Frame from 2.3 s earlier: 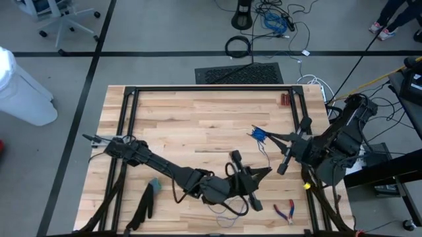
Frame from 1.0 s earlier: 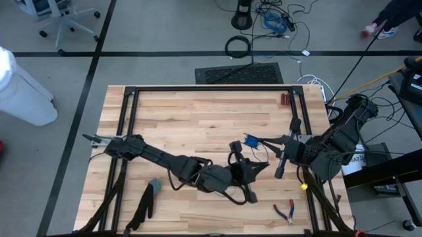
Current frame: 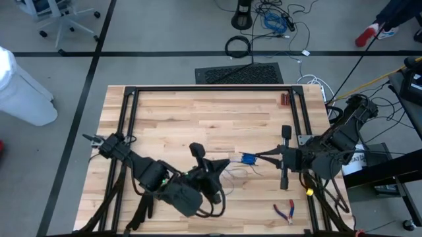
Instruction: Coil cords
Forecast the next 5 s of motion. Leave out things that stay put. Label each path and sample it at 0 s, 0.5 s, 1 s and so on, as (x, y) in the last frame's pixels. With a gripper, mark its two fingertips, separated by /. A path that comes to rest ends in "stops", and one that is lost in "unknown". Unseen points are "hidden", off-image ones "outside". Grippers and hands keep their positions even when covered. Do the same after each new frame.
spool of blue wire: (249, 159) (251, 165) (254, 161) (260, 160) (260, 159) (260, 159) (260, 159) (260, 159) (261, 154) (264, 143) (262, 134)
robot's left gripper: (229, 159)/(229, 159) (234, 177)/(234, 181) (227, 177)/(228, 181) (227, 182)/(228, 187) (231, 172)/(233, 183) (231, 173)/(232, 179) (230, 173)/(231, 177) (232, 170)/(232, 170) (236, 149)/(236, 149) (251, 157)/(251, 157) (262, 168)/(262, 168)
robot's right gripper: (256, 156)/(256, 156) (258, 160)/(258, 160) (262, 157)/(262, 157) (268, 156)/(268, 156) (269, 155)/(269, 155) (269, 155)/(269, 155) (269, 155)/(269, 155) (269, 155)/(269, 155) (269, 151)/(269, 151) (272, 141)/(272, 141) (272, 133)/(272, 133)

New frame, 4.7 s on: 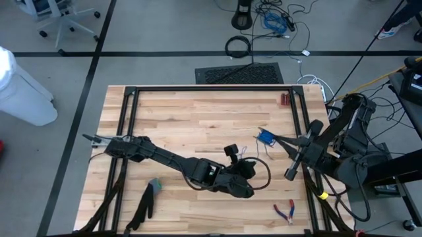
spool of blue wire: (266, 138) (260, 131) (252, 132) (246, 141) (245, 149) (246, 166) (253, 174) (256, 175) (255, 172) (264, 186) (266, 188)
robot's left gripper: (254, 162)/(254, 162) (264, 167)/(264, 167) (266, 176)/(266, 176) (251, 164)/(251, 164) (237, 157)/(237, 157) (226, 166)/(226, 166) (221, 171)/(221, 171) (221, 177)/(222, 180) (234, 194)/(235, 199) (253, 192)/(255, 197) (246, 214)/(247, 219)
robot's right gripper: (274, 136)/(274, 136) (268, 131)/(268, 131) (259, 131)/(259, 131) (253, 140)/(253, 140) (252, 145)/(252, 145) (254, 162)/(254, 162) (259, 169)/(259, 169) (261, 169)/(261, 169) (261, 167)/(261, 167) (270, 179)/(270, 179) (277, 186)/(277, 186)

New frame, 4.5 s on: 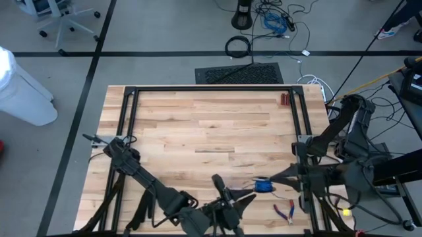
spool of blue wire: (264, 186) (266, 188) (267, 190) (269, 192) (268, 193) (255, 194) (246, 196) (247, 194) (247, 192) (246, 187) (252, 175)
robot's left gripper: (253, 192)/(255, 197) (246, 214)/(247, 219) (255, 199)/(258, 207) (260, 194)/(263, 202) (262, 198)/(263, 200) (251, 199)/(251, 199) (242, 200)/(242, 200) (242, 197)/(242, 197) (242, 197)/(242, 197) (240, 197)/(241, 200) (232, 209)/(232, 212)
robot's right gripper: (270, 179)/(270, 179) (277, 186)/(277, 186) (277, 186)/(277, 186) (275, 184)/(275, 184) (273, 184)/(273, 184) (273, 188)/(273, 185) (264, 194)/(263, 185) (255, 189)/(253, 179) (251, 186)/(251, 185) (252, 181)/(252, 181) (255, 174)/(255, 174)

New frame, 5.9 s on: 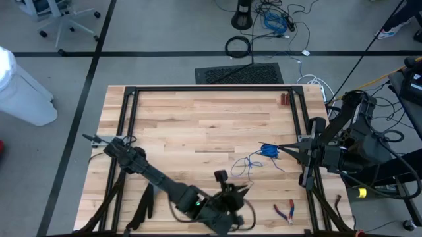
robot's left gripper: (247, 187)/(248, 190) (244, 185)/(246, 189) (241, 178)/(248, 188) (249, 176)/(257, 186) (252, 181)/(252, 182) (247, 183)/(251, 191) (246, 175)/(253, 186) (247, 182)/(247, 182) (246, 183)/(252, 193) (241, 170)/(252, 183) (245, 169)/(247, 171)

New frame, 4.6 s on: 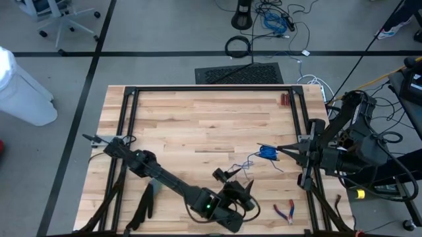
spool of blue wire: (268, 152) (268, 152) (268, 152) (268, 152) (268, 152) (268, 149) (269, 147) (269, 144) (274, 129) (280, 114) (288, 95)
robot's left gripper: (241, 168)/(253, 180) (243, 172)/(243, 172) (240, 182)/(242, 183) (242, 177)/(251, 188) (244, 169)/(253, 179) (246, 165)/(252, 171) (245, 176)/(246, 177) (218, 214)/(218, 214) outside outside outside
robot's right gripper: (277, 148)/(277, 148) (277, 148)/(277, 148) (277, 148)/(277, 148) (277, 148)/(277, 148) (277, 148)/(277, 148) (277, 148)/(277, 148) (277, 148)/(277, 148) (278, 140)/(278, 140) (281, 132)/(281, 132) (286, 119)/(286, 119) (297, 96)/(297, 96)

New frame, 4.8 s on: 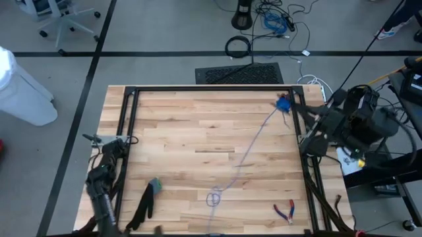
spool of blue wire: (283, 105) (297, 81) (301, 74) (298, 77) (296, 79) (286, 107) (275, 136) (267, 160) (265, 164) (266, 172) (266, 180)
robot's left gripper: outside outside outside (205, 234)/outside (206, 194)/(215, 205) (257, 203)/(259, 220) (248, 184)/(253, 198) (249, 181)/(255, 194) (251, 184)/(254, 191) (245, 177)/(245, 177) (241, 178)/(241, 178)
robot's right gripper: (292, 104)/(292, 104) (304, 82)/(304, 82) (309, 75)/(309, 75) (306, 78)/(306, 78) (303, 81)/(303, 81) (285, 115)/(285, 115) (275, 144)/(275, 144) (274, 156)/(274, 156) (273, 159)/(273, 159) (272, 170)/(272, 170) (271, 174)/(271, 174)

